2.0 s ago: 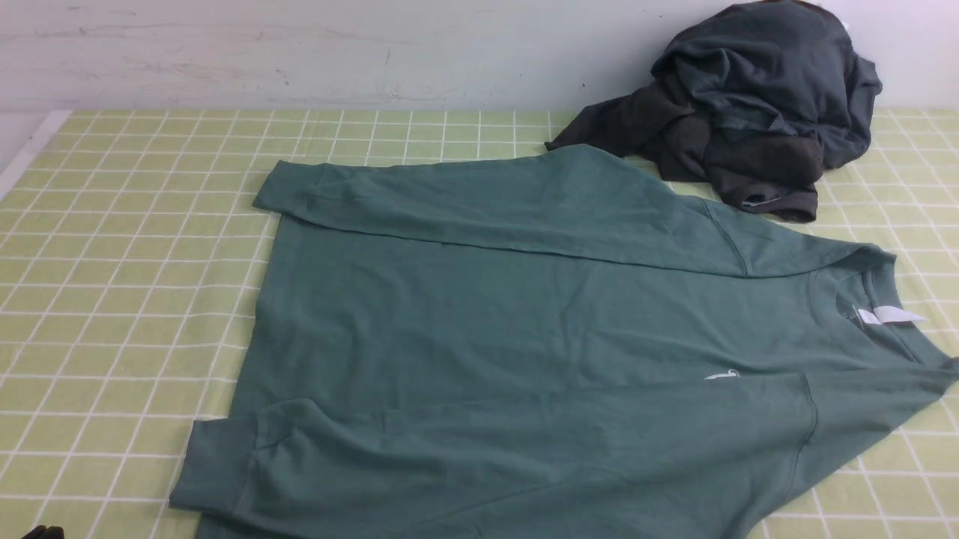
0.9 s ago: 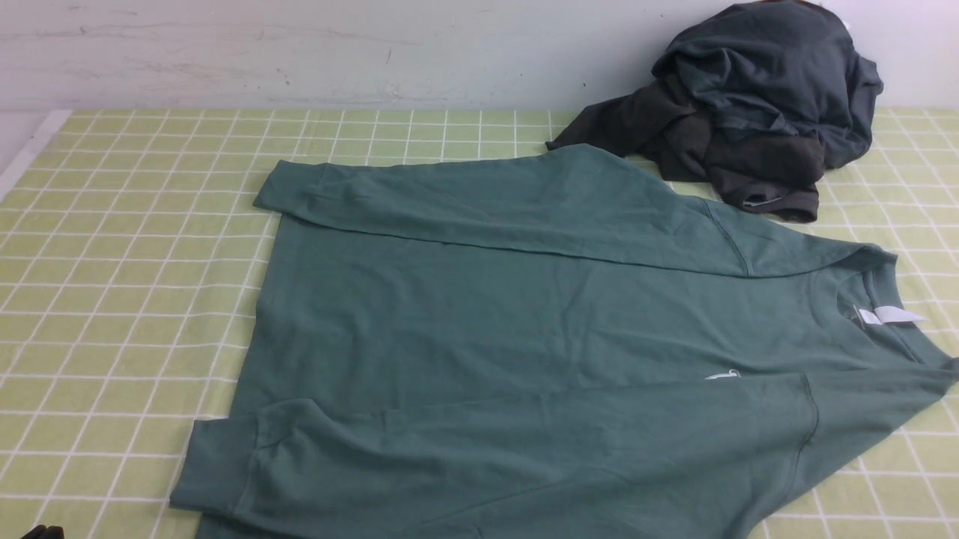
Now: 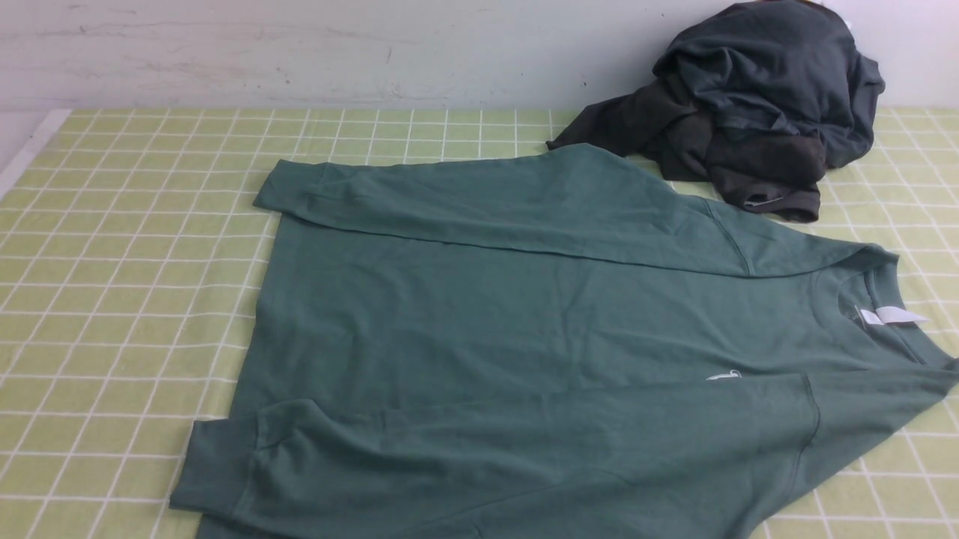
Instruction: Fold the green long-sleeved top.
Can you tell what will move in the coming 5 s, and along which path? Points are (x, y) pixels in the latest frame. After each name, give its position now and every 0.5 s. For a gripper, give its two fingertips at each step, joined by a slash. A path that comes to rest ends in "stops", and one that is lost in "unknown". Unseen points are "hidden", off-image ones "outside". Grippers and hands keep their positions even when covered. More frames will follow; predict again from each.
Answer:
robot's left gripper: outside (60, 274)/(60, 274) (172, 447)/(179, 447) (193, 427)/(227, 427) (211, 430)/(217, 430) (262, 260)/(263, 260) (285, 231)/(286, 231) (250, 171)/(275, 173) (260, 191)/(285, 190) (283, 155)/(285, 155) (248, 281)/(250, 282)
robot's right gripper: outside outside (858, 471)/(859, 471) (843, 468)/(843, 468) (839, 468)/(839, 468) (839, 468)/(839, 468) (840, 468)/(840, 468) (846, 449)/(847, 449) (851, 436)/(852, 435) (853, 434)/(854, 434) (881, 421)/(881, 421)

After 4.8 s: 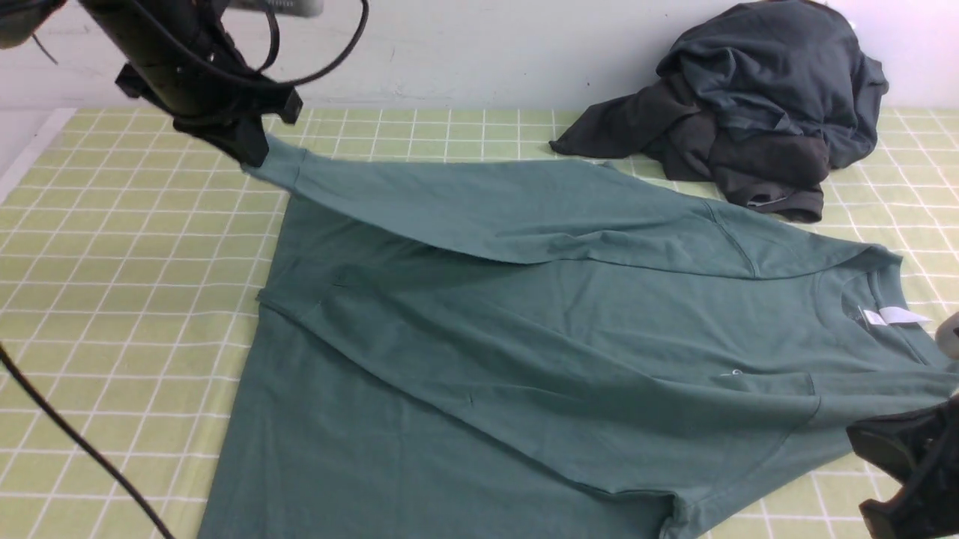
green long-sleeved top: (539, 352) (539, 359) (539, 359) (539, 359) (547, 353) (545, 358) (543, 362) (536, 356) (540, 298) (542, 265) (542, 269)
robot's left gripper: (260, 151)/(262, 151) (220, 359)/(232, 363) (223, 514)/outside outside (231, 491)/(231, 492) (219, 516)/(219, 516) (239, 513)/(239, 514) (240, 492)/(241, 492) (274, 193)/(274, 193) (307, 179)/(318, 183) (275, 199)/(307, 207)
robot's right gripper: (862, 438)/(863, 437) (881, 423)/(881, 423) (869, 440)/(870, 440) (865, 440)/(865, 440) (787, 427)/(790, 422) (827, 502)/(813, 461) (809, 473)/(803, 453) (798, 411)/(799, 410) (755, 235)/(755, 235) (713, 207)/(714, 206) (743, 228)/(757, 221)

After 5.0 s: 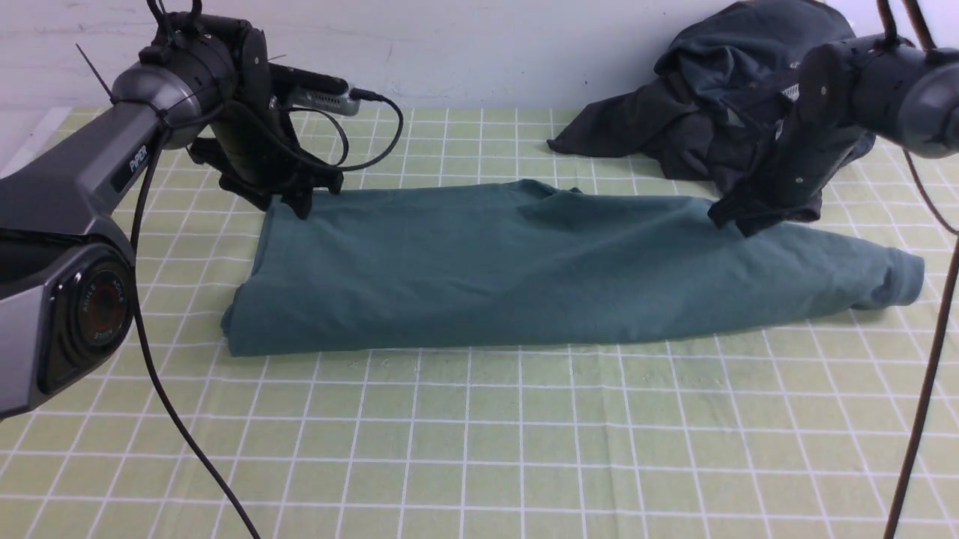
green long-sleeved top: (542, 269) (581, 269) (581, 269) (581, 269) (599, 265) (529, 247) (487, 273) stops
robot's left gripper: (275, 199)/(307, 207) (301, 211)/(301, 211) (186, 85)/(186, 85) (23, 328)/(23, 329) outside outside outside outside outside outside (63, 446)/(64, 446)
robot's right gripper: (743, 228)/(757, 221) (819, 279)/(827, 277) (934, 256)/outside (911, 295)/(931, 299) outside (576, 63)/(579, 64) (388, 167)/(409, 167) (395, 236)/(406, 233) (364, 188)/(364, 188) outside outside

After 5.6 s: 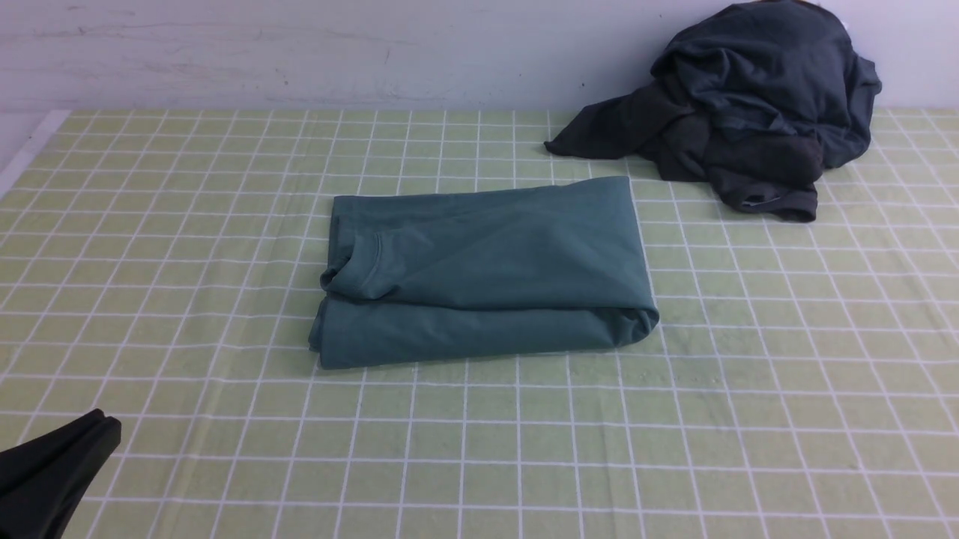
robot's left gripper: (102, 432)/(102, 432) (103, 427)/(103, 427) (106, 406)/(106, 406) (96, 387)/(96, 387) (87, 380)/(87, 380) (87, 380)/(87, 380) (75, 421)/(75, 421) outside (52, 533)/(52, 533) outside outside

